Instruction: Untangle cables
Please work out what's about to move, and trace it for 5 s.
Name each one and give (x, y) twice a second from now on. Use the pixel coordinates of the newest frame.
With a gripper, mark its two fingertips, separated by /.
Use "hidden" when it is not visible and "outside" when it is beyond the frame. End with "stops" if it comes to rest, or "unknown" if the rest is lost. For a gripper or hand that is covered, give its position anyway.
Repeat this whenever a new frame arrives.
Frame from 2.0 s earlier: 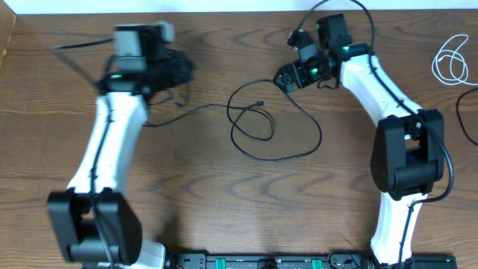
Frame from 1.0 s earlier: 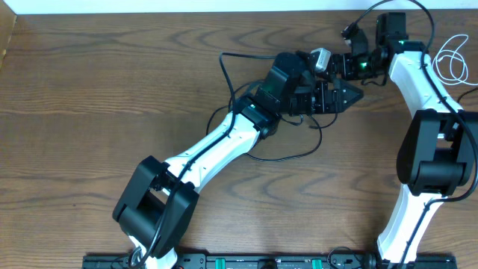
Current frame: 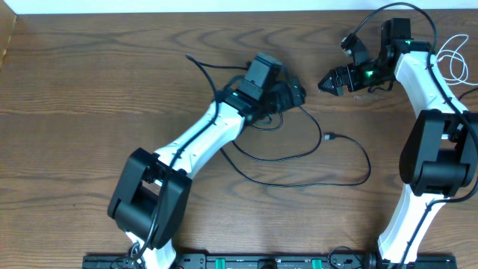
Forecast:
black USB cable: (285, 139) (285, 139) (288, 136) (303, 120) (318, 104) (367, 131) (391, 145) (397, 145) (400, 146) stops
robot's left gripper: (275, 103)/(305, 92) (194, 64)/(223, 47) (170, 72)/(199, 54) (170, 73)/(199, 56) (172, 75)/(200, 58) (172, 75)/(201, 57) (172, 75)/(201, 57) (172, 75)/(201, 57) (167, 72)/(196, 55) (159, 72)/(188, 55) (159, 72)/(188, 55)
robot's right gripper: (320, 85)/(342, 79) (272, 97)/(290, 77) (267, 107)/(286, 87) (269, 106)/(269, 106) (333, 64)/(333, 64) (427, 100)/(427, 100) outside (439, 100)/(477, 121) (344, 102)/(372, 109) (324, 138)/(345, 138) (330, 152)/(342, 152)

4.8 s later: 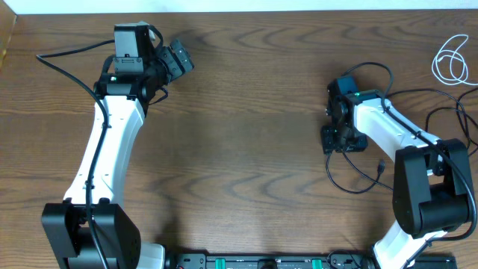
black USB cable: (400, 146) (405, 145) (433, 143) (461, 146) (453, 142) stops
thin black cable: (467, 116) (467, 116) (467, 116) hidden hidden hidden hidden hidden (474, 109) stops
robot's right gripper: (327, 150)/(345, 149) (337, 150)/(337, 150) (403, 103)/(403, 103) (458, 114)/(458, 114) (424, 109)/(458, 128) (387, 82)/(430, 90) (370, 87)/(418, 88) (371, 76)/(420, 75) (366, 121)/(414, 116) (349, 149)/(390, 144) (346, 153)/(386, 148)

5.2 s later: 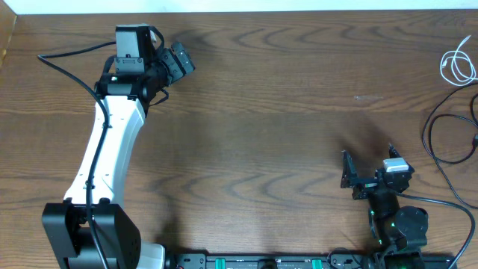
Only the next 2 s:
robot's left gripper: (160, 74)/(190, 57) (143, 76)/(176, 61) (123, 103)/(165, 97) (135, 148)/(175, 146) (137, 153)/(177, 152)

